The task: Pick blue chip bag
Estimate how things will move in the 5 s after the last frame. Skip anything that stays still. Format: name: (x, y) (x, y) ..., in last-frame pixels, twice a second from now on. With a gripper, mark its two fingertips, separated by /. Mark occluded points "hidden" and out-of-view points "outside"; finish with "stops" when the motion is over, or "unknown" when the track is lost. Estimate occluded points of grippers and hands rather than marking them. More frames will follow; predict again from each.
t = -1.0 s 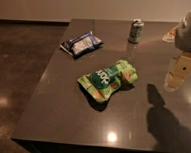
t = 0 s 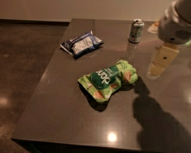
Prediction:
blue chip bag: (81, 45) (81, 45) (81, 45) (81, 45) (81, 45) (81, 45) (81, 45) (81, 45) (81, 45) (82, 44) (83, 40)
robot gripper: (152, 77)/(149, 30) (134, 67)/(132, 24) (117, 59)/(116, 19) (106, 55)/(105, 19) (96, 53)/(95, 21) (91, 55)/(90, 24) (85, 56)/(84, 27) (83, 56)/(81, 30) (81, 55)/(80, 34) (82, 51)/(81, 39) (83, 45)/(83, 36)

